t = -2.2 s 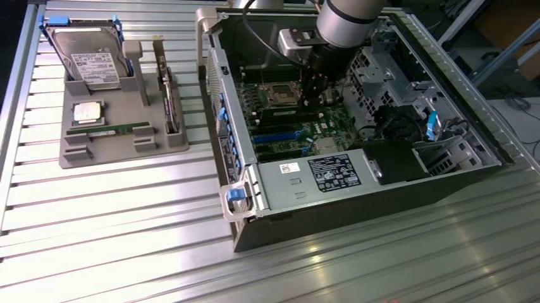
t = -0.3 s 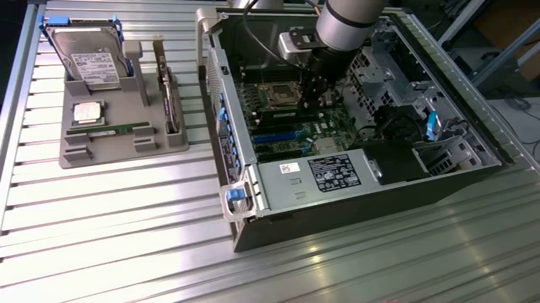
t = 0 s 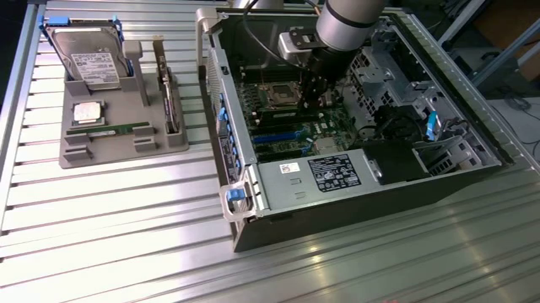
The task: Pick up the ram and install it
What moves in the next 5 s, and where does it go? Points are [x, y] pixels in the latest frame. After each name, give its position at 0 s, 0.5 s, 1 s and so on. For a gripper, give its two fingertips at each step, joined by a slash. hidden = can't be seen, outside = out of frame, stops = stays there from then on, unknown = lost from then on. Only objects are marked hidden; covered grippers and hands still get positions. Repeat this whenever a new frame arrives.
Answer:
black robot gripper: [305, 109]/[304, 106] [305, 109]/[304, 106] [305, 110]/[304, 107] [304, 111]/[303, 108] [304, 113]/[303, 108] [305, 115]/[302, 108] [306, 112]/[303, 105] [308, 109]/[305, 101] [310, 105]/[307, 97] [311, 101]/[309, 93] [311, 101]/[309, 93]

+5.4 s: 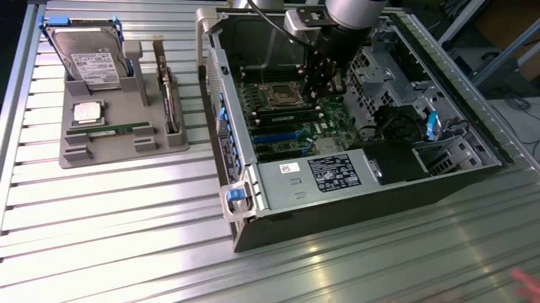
black robot gripper: [311, 100]/[309, 93] [313, 99]/[310, 92] [314, 98]/[312, 91] [319, 96]/[316, 90] [328, 97]/[326, 93] [327, 101]/[326, 98] [324, 105]/[323, 102] stops

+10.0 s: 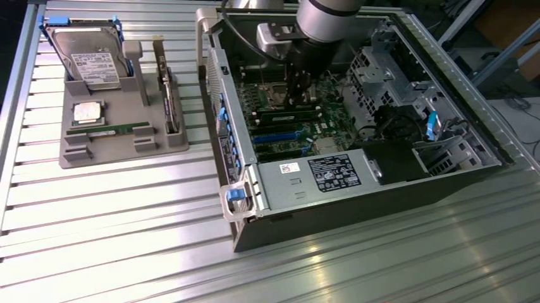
black robot gripper: [290, 106]/[289, 103] [286, 108]/[286, 104] [285, 110]/[284, 107] [285, 111]/[284, 107] [284, 112]/[283, 108] [283, 113]/[282, 109] [282, 114]/[281, 110] [279, 114]/[278, 110] [276, 114]/[275, 110] [273, 114]/[273, 110] [272, 114]/[271, 110]

